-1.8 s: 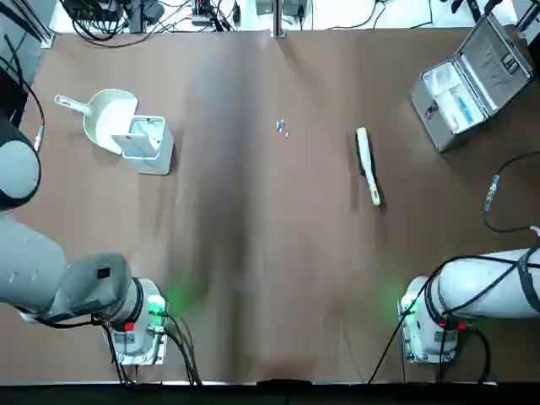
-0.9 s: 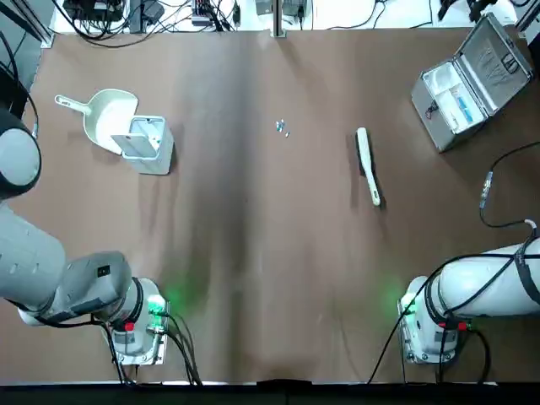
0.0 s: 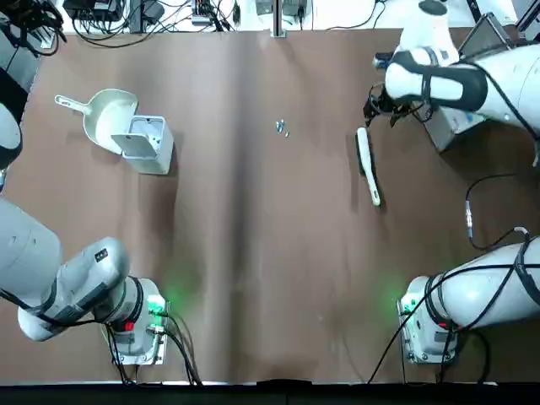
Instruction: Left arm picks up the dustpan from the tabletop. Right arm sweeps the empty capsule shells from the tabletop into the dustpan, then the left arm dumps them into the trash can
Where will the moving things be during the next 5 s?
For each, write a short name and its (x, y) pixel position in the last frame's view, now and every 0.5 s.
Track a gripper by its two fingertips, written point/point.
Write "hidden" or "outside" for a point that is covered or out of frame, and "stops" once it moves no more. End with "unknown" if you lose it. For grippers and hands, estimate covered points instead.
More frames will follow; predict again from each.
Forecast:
left gripper: (37, 57)/(66, 41) (4, 37)/(33, 30) (19, 55)/(43, 43) (37, 75)/(56, 58) (56, 96)/(69, 73) (57, 98)/(70, 75) (57, 102)/(71, 81) (60, 109)/(73, 88) (59, 116)/(72, 95) (59, 119)/(71, 99) (62, 117)/(72, 101)
right gripper: (367, 126)/(391, 127) (365, 149)/(389, 149) (363, 162)/(387, 162) (361, 174)/(385, 174) (359, 186)/(382, 186) (361, 187)/(383, 187) (362, 189)/(384, 189) (363, 189)/(383, 187) (364, 188)/(381, 186) stops

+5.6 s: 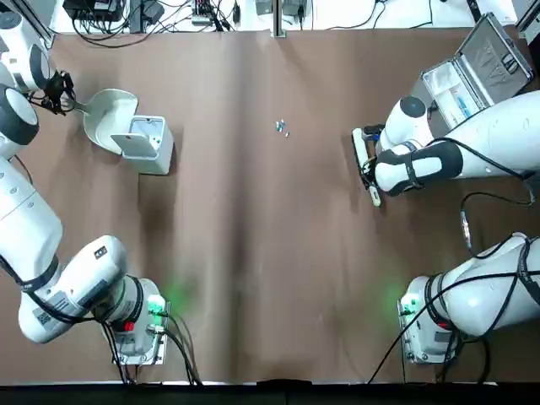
pale green dustpan: (105, 117) (104, 122) (102, 128) (102, 123) (103, 102) (121, 82) (159, 69) (189, 73) (213, 91) (233, 108) (243, 117)
white brush with black bristles: (365, 165) (364, 157) (363, 149) (361, 135) (358, 123) (349, 115) (333, 107) (323, 104) (318, 109) (313, 115) (307, 115)
left gripper: (65, 114)/(73, 103) (67, 114)/(74, 105) (70, 113)/(75, 107) (71, 108)/(76, 102) (69, 85)/(74, 79) (85, 65)/(90, 58) (121, 55)/(126, 48) (151, 60)/(156, 53) (177, 77)/(181, 70) (199, 95)/(203, 89) (211, 107)/(215, 101)
right gripper: (366, 188)/(376, 186) (365, 179)/(374, 176) (363, 169)/(372, 167) (361, 156)/(370, 153) (357, 144)/(367, 141) (347, 134)/(357, 132) (329, 127)/(339, 126) (319, 125)/(328, 125) (314, 130)/(323, 130) (310, 135)/(320, 135) (305, 134)/(314, 134)

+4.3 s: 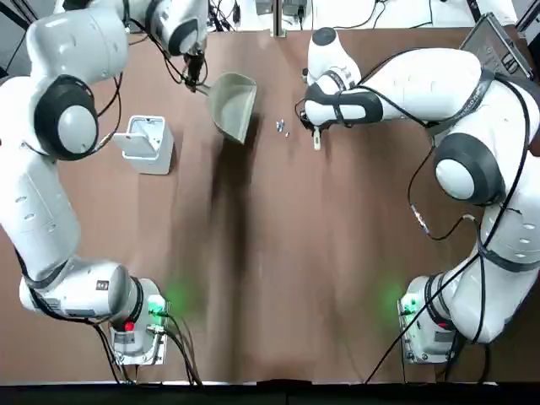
pale green dustpan: (229, 105) (241, 115) (245, 119) (247, 120) (250, 121) stops
white brush with black bristles: (316, 115) (309, 114) (305, 119) (301, 125) (297, 132) (292, 137) (288, 135) (284, 135) (280, 139) (275, 143) (273, 144)
left gripper: (194, 90)/(198, 84) (207, 104)/(212, 98) (213, 108)/(217, 102) (216, 111)/(219, 105) (219, 112)/(222, 106) stops
right gripper: (312, 135)/(321, 135) (307, 134)/(316, 134) (302, 139)/(312, 139) (298, 145)/(308, 145) (294, 153)/(303, 153) (289, 157)/(298, 157) (284, 155)/(293, 156) (279, 155)/(288, 156) (273, 159)/(283, 160) (269, 162)/(278, 163) (266, 164)/(276, 165)

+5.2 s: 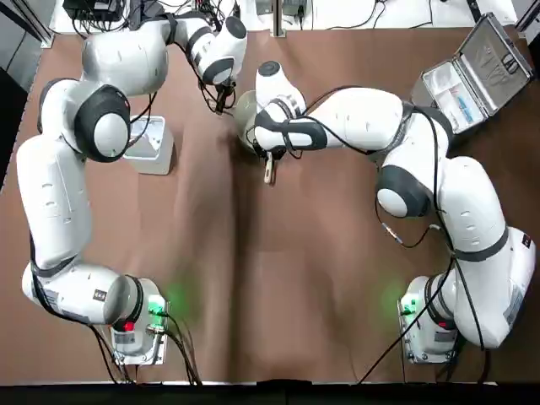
white brush with black bristles: (273, 145) (270, 148) (268, 149) (266, 148) (263, 145) (262, 140) (262, 134) (260, 132) (260, 123) (280, 98) (307, 89)
right gripper: (266, 165)/(275, 165) (263, 167)/(272, 168) (261, 168)/(270, 169) (258, 166)/(268, 168) (255, 163)/(264, 165) (252, 158)/(262, 160) (253, 151)/(262, 153) (251, 149)/(260, 151) (250, 141)/(259, 143) (271, 116)/(281, 118) (300, 107)/(309, 109)

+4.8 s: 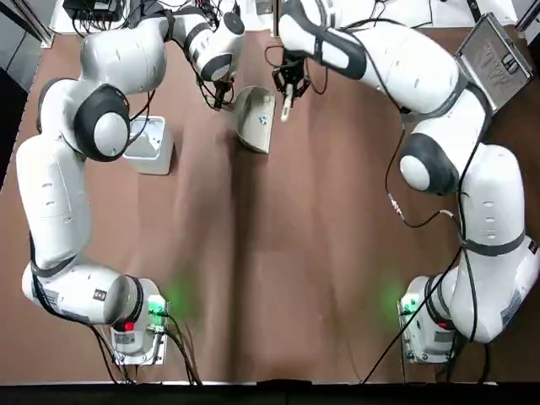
pale green dustpan: (250, 117) (251, 109) (252, 101) (248, 72) (235, 53) (211, 34) (177, 23) (157, 22) (139, 28) (126, 38) (124, 51)
white brush with black bristles: (293, 83) (327, 99) (362, 114) (372, 146) (376, 169) (371, 179) (369, 186) (369, 187) stops
blue and white capsule shells: (263, 120) (264, 111) (265, 102) (259, 76) (240, 54) (206, 48) (183, 34) hidden (142, 42) (130, 54) (124, 64)
left gripper: (219, 109)/(222, 103) (218, 103)/(222, 97) (218, 98)/(221, 90) (212, 75)/(215, 66) (201, 62)/(204, 51) (179, 49)/(183, 37) (154, 42)/(158, 30) (138, 43)/(142, 32) (118, 46)/(122, 35) (102, 51)/(107, 39) (96, 56)/(101, 44)
right gripper: (284, 100)/(294, 103) (323, 118)/(333, 118) (361, 135)/(372, 133) (372, 168)/(383, 165) (376, 191)/(387, 187) (372, 201)/(383, 198) (369, 208)/(380, 205) (368, 209)/(379, 207) (367, 209)/(378, 206) stops

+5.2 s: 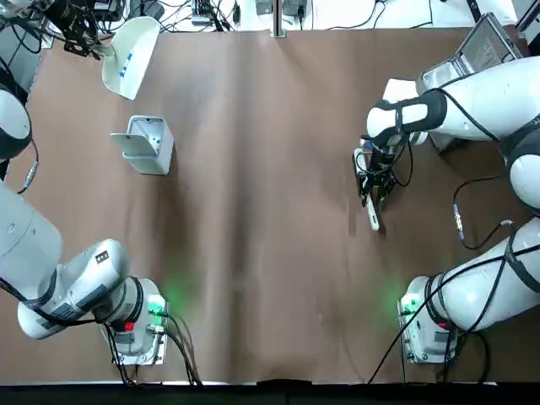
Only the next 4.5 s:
pale green dustpan: (126, 57) (123, 48) (125, 58) (123, 68) (123, 81) (122, 81) (121, 82) (121, 86) (125, 90) (126, 91)
blue and white capsule shells: (126, 66) (120, 57) (120, 63) (116, 73) (115, 88) (114, 100) (114, 111) (115, 120) (119, 127) hidden
left gripper: (97, 57)/(102, 46) (92, 47)/(97, 37) (91, 52)/(95, 43) (87, 57)/(91, 48) (86, 63)/(90, 54) (83, 59)/(88, 51) (80, 55)/(86, 47) (81, 55)/(86, 48) (85, 55)/(90, 48) (85, 54)/(91, 48)
right gripper: (363, 206)/(381, 205) (360, 198)/(383, 200) (366, 158)/(390, 162) (382, 108)/(407, 111) (396, 62)/(421, 64) outside outside outside (449, 8)/(482, 3) (448, 9)/(481, 4)

